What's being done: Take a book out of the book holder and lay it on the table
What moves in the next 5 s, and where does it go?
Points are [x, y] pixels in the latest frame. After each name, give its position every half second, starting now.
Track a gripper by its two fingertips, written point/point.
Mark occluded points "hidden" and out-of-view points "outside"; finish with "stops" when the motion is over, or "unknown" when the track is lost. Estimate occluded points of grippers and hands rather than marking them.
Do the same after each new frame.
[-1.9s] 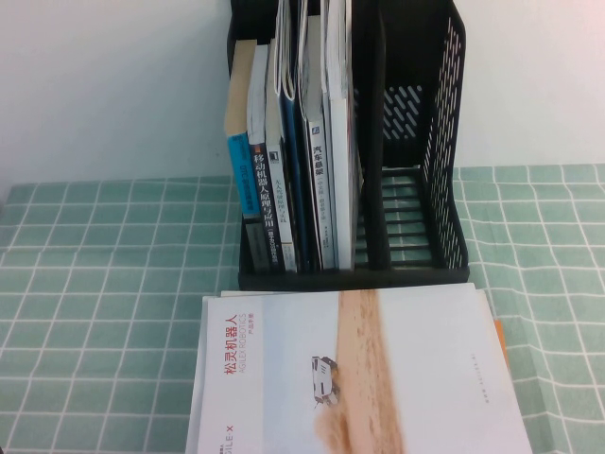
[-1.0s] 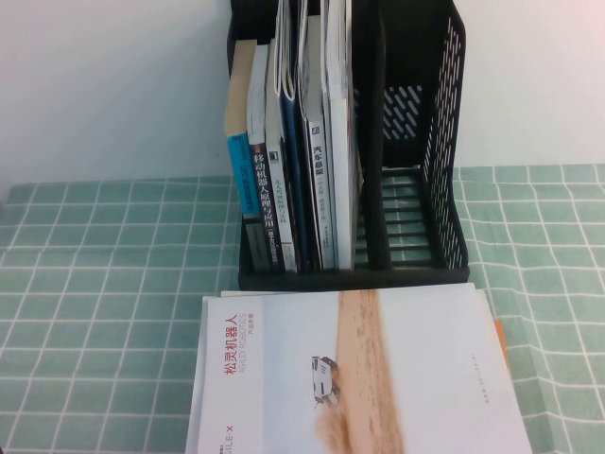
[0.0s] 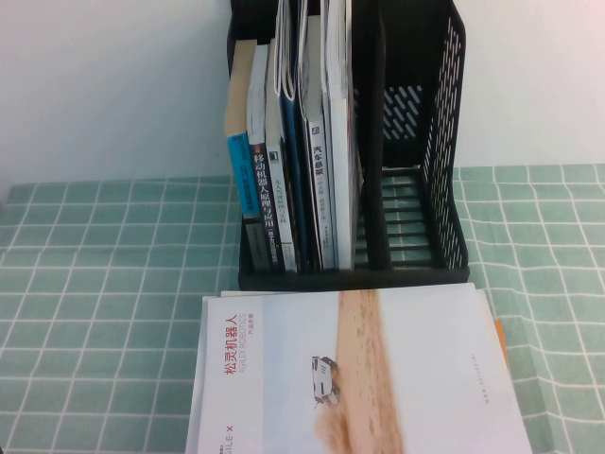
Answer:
robot's left gripper: outside outside outside outside outside [291, 120]/[291, 120] [380, 142]/[380, 142] [373, 172]/[374, 172] [333, 145]/[333, 145] [343, 128]/[343, 128] [349, 113]/[349, 113]
robot's right gripper: outside outside outside outside outside outside [515, 201]/[515, 201] [436, 248]/[436, 248] [428, 244]/[428, 244] [395, 216]/[395, 216] [367, 221]/[381, 206]

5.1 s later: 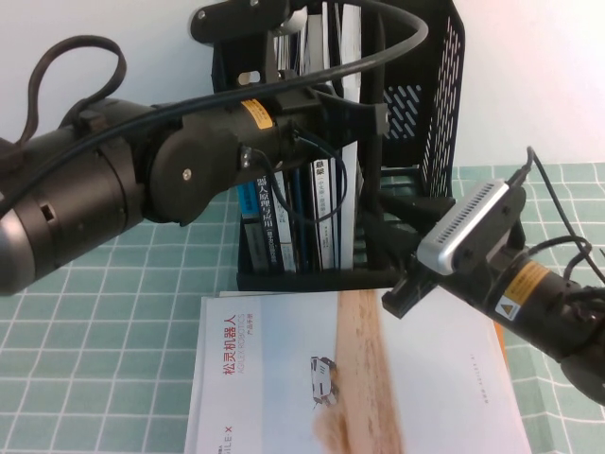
white and blue catalogue book: [350, 131] [353, 131] [356, 131] [359, 134] [361, 132] [359, 131] [373, 111] [420, 62] [403, 75] [359, 150] [342, 232]
robot's left gripper: [349, 112]/[349, 112] [355, 119]/[356, 119] [357, 117]/[357, 117] [357, 116]/[358, 116] [353, 128]/[353, 128] [342, 85]/[342, 85] [339, 76]/[339, 76] [287, 63]/[287, 63] [154, 137]/[154, 137] [70, 245]/[70, 245] [95, 266]/[95, 266]
robot's right gripper: [361, 216]/[378, 199] [361, 170]/[384, 153] [343, 165]/[368, 148] [343, 172]/[369, 157] [355, 164]/[366, 159] [342, 166]/[353, 159] [358, 130]/[370, 123] outside outside [371, 105]/[380, 78] [307, 240]/[308, 220]

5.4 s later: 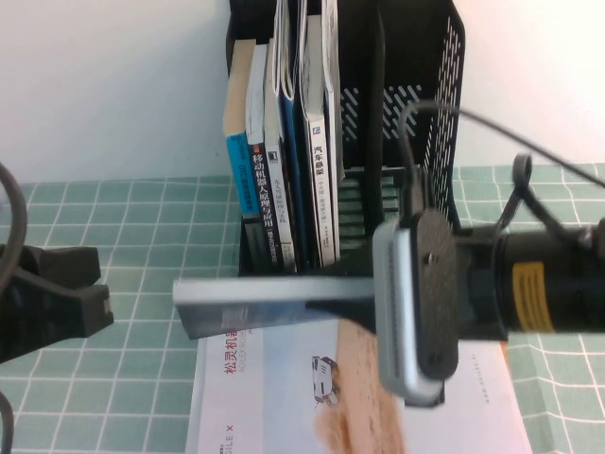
white and blue catalogue book: [326, 303] [343, 330] [354, 353] [359, 369] [361, 378] stops
robot's left gripper: [98, 263]/[98, 263] [116, 276]/[116, 276] [119, 279]/[119, 279] [121, 280]/[121, 280] [144, 272]/[144, 272] [117, 229]/[117, 229] [93, 336]/[93, 336] [106, 371]/[106, 371] [106, 371]/[106, 371] [35, 383]/[35, 383] outside
robot's right gripper: [307, 298]/[306, 280] [315, 396]/[314, 378] [309, 442]/[307, 405] outside [370, 81]/[371, 80] outside outside outside outside outside outside

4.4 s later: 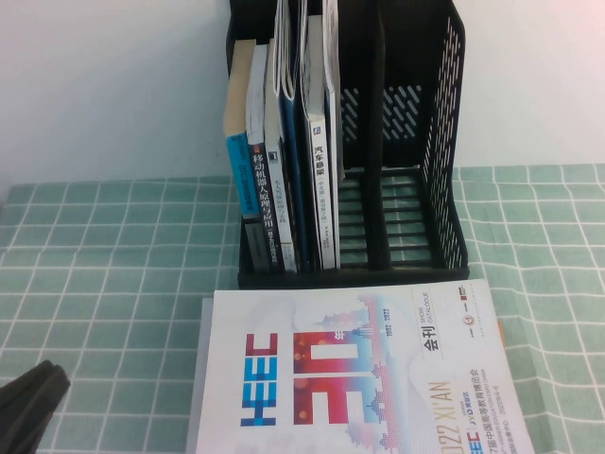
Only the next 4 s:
robot's left gripper: [63, 377]/[63, 377] outside outside stops

